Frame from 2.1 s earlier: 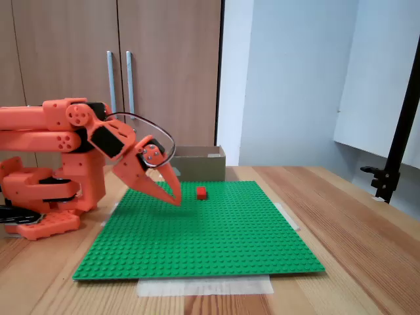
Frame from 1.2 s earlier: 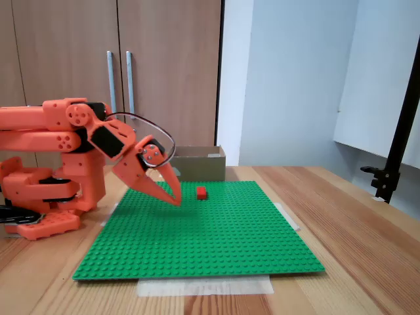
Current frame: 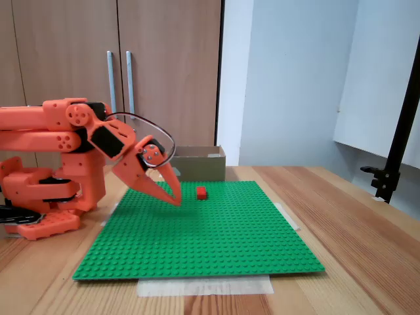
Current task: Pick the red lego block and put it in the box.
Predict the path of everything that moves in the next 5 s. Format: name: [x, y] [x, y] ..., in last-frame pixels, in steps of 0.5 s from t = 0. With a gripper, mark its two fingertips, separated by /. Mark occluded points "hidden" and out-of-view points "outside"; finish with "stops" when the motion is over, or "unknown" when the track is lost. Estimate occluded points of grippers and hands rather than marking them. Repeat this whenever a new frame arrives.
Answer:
gripper: [169, 221]/[169, 221] [169, 221]/[169, 221] [169, 221]/[169, 221] [169, 221]/[169, 221] [169, 221]/[169, 221] [169, 221]/[169, 221] [169, 221]/[169, 221] [169, 221]/[169, 221] [169, 221]/[169, 221] [170, 214]/[170, 214] [173, 190]/[174, 190]

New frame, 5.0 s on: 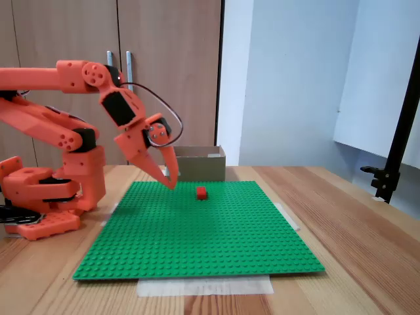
gripper: [173, 190]/[174, 190] [177, 171]/[177, 171] [187, 160]/[187, 160] [194, 163]/[195, 163] [193, 169]/[203, 169] [192, 177]/[215, 178] [192, 186]/[215, 187] [193, 192]/[216, 192] [193, 194]/[216, 195] [195, 195]/[215, 195] [195, 197]/[213, 197]

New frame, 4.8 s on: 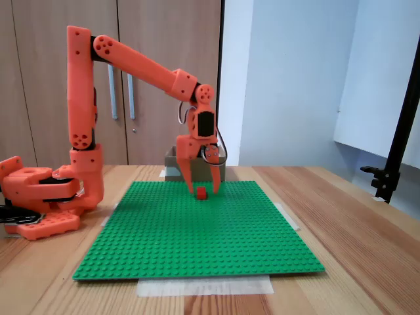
red lego block: [201, 193] [201, 193] [201, 193] [200, 193] [198, 185] [200, 161] [205, 130] [198, 126] [195, 130] [197, 140] [198, 145]
gripper: [194, 197]/[213, 197] [196, 197]/[212, 197] [196, 198]/[208, 197] [196, 197]/[204, 197] [196, 192]/[203, 191] [198, 166]/[205, 165] [203, 133]/[210, 131] [196, 128]/[202, 125] [192, 132]/[197, 129] [194, 142]/[199, 140] [194, 148]/[199, 146]

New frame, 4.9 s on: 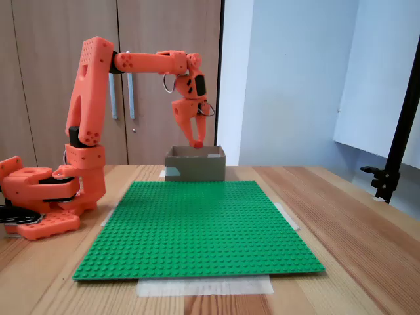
gripper: [195, 147]/[199, 145] [191, 149]/[196, 148] [190, 149]/[195, 147] [192, 149]/[197, 146] [191, 151]/[198, 148] [190, 145]/[195, 142] [195, 128]/[195, 128] [196, 129]/[196, 129] [193, 154]/[193, 154] [188, 178]/[188, 178] [180, 193]/[180, 193]

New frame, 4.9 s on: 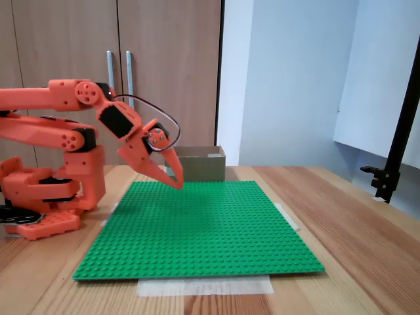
gripper: [181, 189]/[181, 189] [177, 202]/[177, 202] [172, 212]/[172, 212] [169, 216]/[169, 216] stops

